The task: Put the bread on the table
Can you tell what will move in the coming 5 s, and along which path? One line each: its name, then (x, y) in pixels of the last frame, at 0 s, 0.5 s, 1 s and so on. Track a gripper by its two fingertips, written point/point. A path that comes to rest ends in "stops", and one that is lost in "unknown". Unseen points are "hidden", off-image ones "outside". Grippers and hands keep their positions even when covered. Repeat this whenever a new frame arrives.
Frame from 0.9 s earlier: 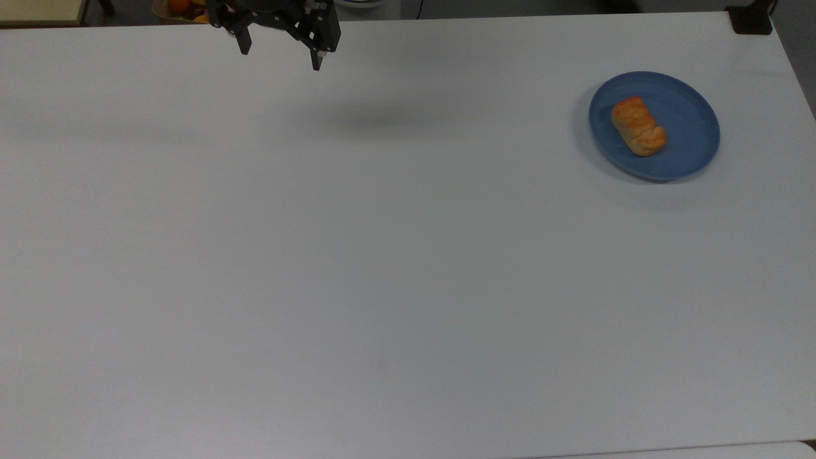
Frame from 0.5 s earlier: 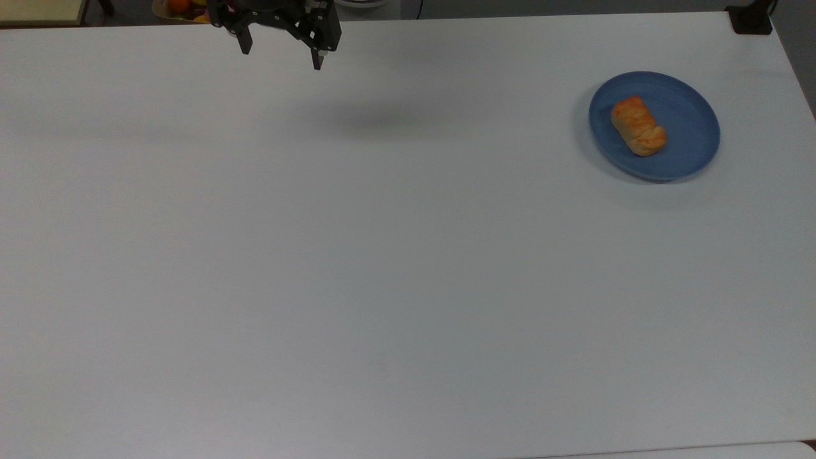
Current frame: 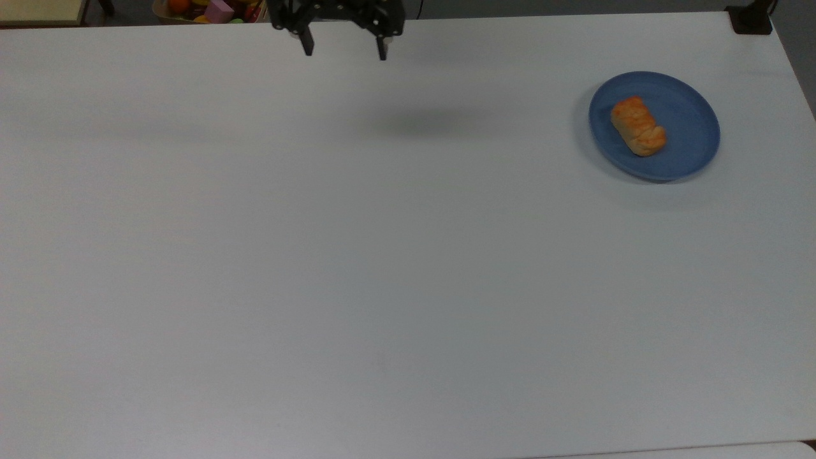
golden bread roll: (639, 126) (639, 126) (639, 126) (639, 126) (639, 126) (639, 126) (644, 126) (655, 112) (655, 58) (576, 41) (379, 73)
black two-finger gripper: (309, 55)/(383, 60) (458, 32)/(538, 26) (582, 35)/(658, 21) (622, 95)/(686, 86) (615, 127)/(672, 118) (620, 132)/(673, 123) (631, 137)/(662, 126) (647, 123)/(669, 110) (648, 67)/(671, 52) (567, 49)/(592, 35) (365, 68)/(391, 64)

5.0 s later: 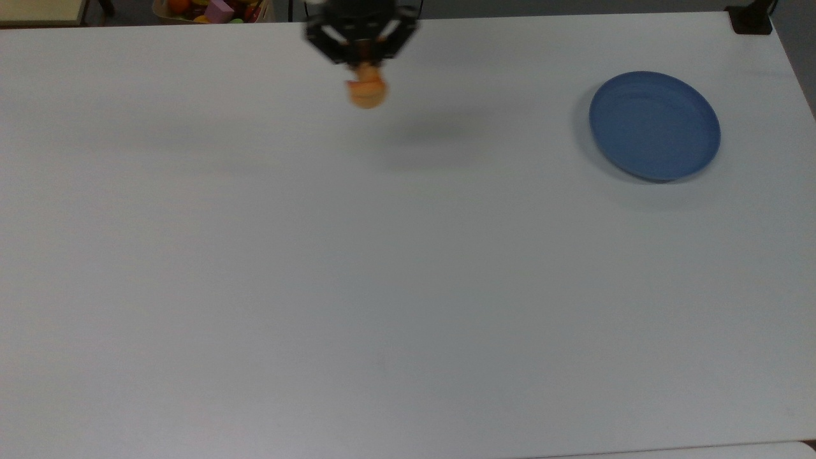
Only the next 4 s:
golden bread roll: (367, 75) (206, 61) (124, 74) (103, 97) (102, 106) stops
black two-finger gripper: (353, 69)/(379, 66) (190, 57)/(213, 56) (109, 71)/(132, 74) (90, 95)/(111, 100) (80, 112)/(119, 116) (71, 119)/(128, 121) (62, 104)/(122, 109) (108, 69)/(176, 79) (190, 47)/(263, 64)

